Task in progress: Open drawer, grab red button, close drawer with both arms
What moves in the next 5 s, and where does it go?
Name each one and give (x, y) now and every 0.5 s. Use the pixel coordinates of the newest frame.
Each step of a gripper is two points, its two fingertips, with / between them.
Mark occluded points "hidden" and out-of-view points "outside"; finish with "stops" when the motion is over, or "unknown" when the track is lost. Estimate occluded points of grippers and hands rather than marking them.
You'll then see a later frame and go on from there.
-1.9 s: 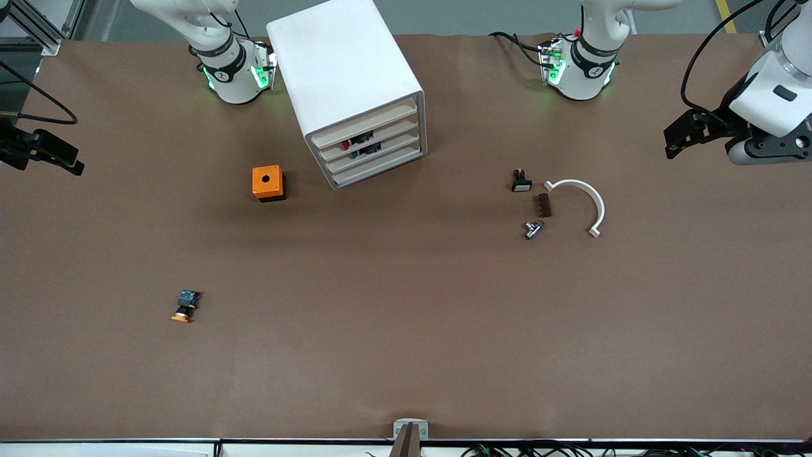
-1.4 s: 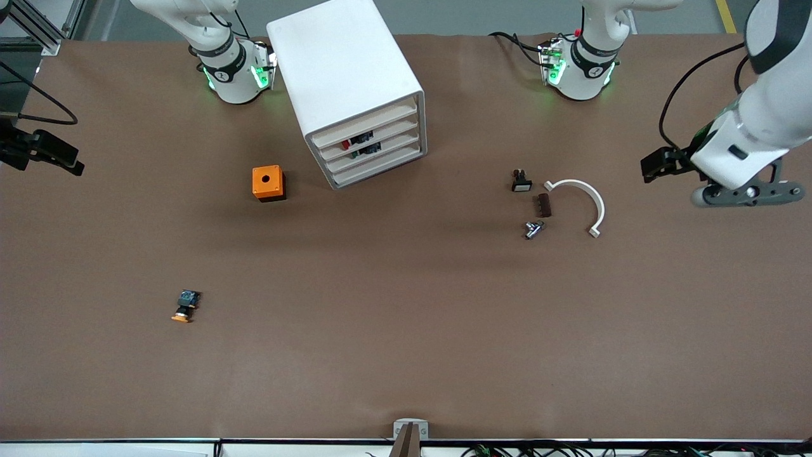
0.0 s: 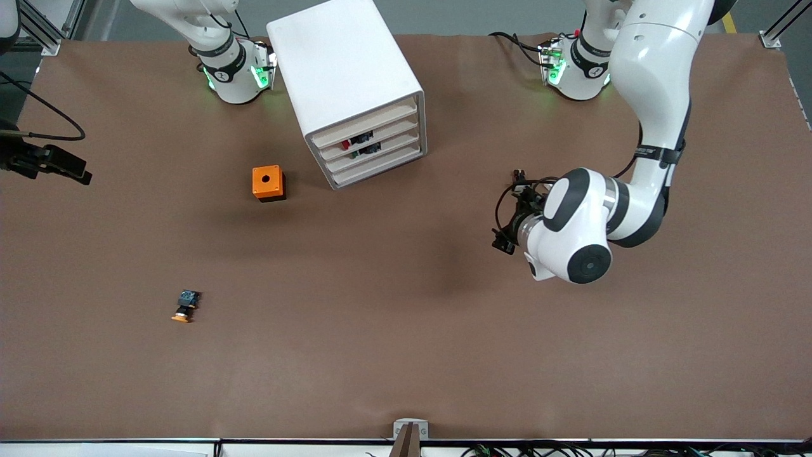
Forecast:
red push button: (358, 140) (358, 140) (358, 140) (358, 141) (359, 143) (363, 149) (380, 177) (394, 201) stops
white drawer: (354, 99) (354, 99) (354, 99) (355, 101) (356, 103) (358, 109) (374, 138) (386, 163) stops
robot's left gripper: (496, 229)/(514, 197) (454, 207)/(457, 174) (417, 179)/(413, 156) (395, 155)/(391, 138) (388, 140)/(385, 129) (392, 145)/(391, 141) (413, 178)/(412, 174) (427, 198)/(426, 191) (459, 231)/(459, 205) (495, 254)/(496, 220) (528, 259)/(538, 221)
robot's right gripper: (39, 174)/(88, 179) (41, 177)/(89, 183) (43, 178)/(91, 184) (46, 178)/(94, 185) (47, 177)/(94, 183) (51, 173)/(97, 183) (108, 168)/(146, 188) (196, 167)/(228, 194) (292, 174)/(317, 204) (365, 176)/(385, 205) (382, 182)/(401, 210)

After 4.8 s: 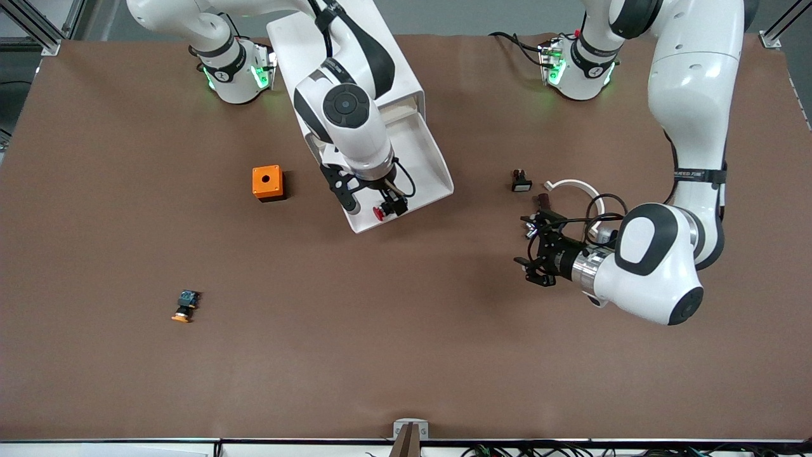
red push button: (390, 206) (390, 206) (389, 206) (369, 216) (292, 255) (225, 286) (213, 299) (214, 304) stops
white drawer: (383, 166) (383, 166) (383, 166) (383, 166) (383, 166) (383, 165) (382, 162) (370, 137) (360, 115) (354, 99) (354, 99)
robot's left gripper: (516, 257)/(521, 219) (535, 264)/(551, 228) (535, 272)/(555, 238) (507, 267)/(533, 238) (474, 264)/(506, 244) (415, 242)/(449, 229) (402, 222)/(436, 212) (386, 194)/(419, 185) (368, 169)/(400, 160) (361, 159)/(393, 149) (358, 156)/(389, 145)
robot's right gripper: (379, 180)/(398, 208) (386, 186)/(403, 212) (391, 195)/(399, 207) (373, 200)/(383, 211) (288, 244)/(302, 252) (220, 278)/(235, 282) (206, 294)/(221, 295) (209, 298)/(223, 298) (212, 300)/(226, 301) (209, 302)/(226, 303) (172, 311)/(206, 314)

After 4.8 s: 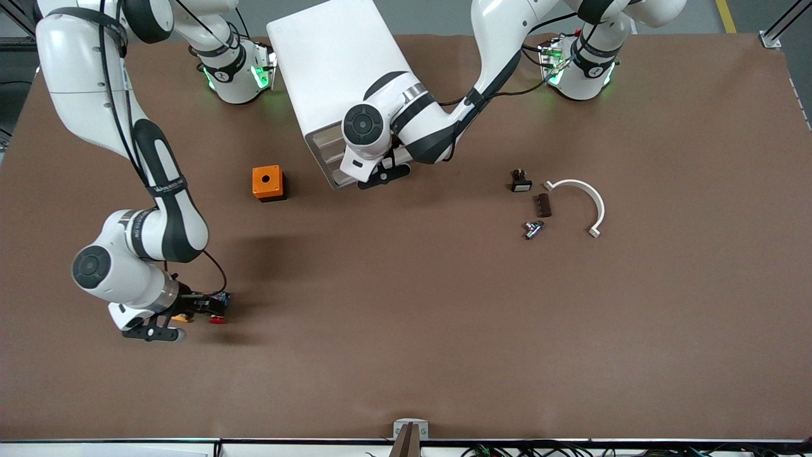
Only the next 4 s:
robot's left gripper: (359, 156)/(391, 145) (367, 178)/(398, 164) (461, 260)/(491, 236) (584, 274)/(620, 251) (673, 249)/(715, 232) (698, 199)/(750, 189) (706, 156)/(759, 149) (681, 143)/(733, 137) (670, 143)/(722, 139)
robot's right gripper: (188, 310)/(218, 313) (137, 291)/(175, 293) (89, 255)/(131, 258) (57, 201)/(104, 203) (42, 178)/(91, 179) (41, 178)/(90, 180) (41, 178)/(90, 179) (35, 179)/(86, 181) (30, 179)/(83, 182)

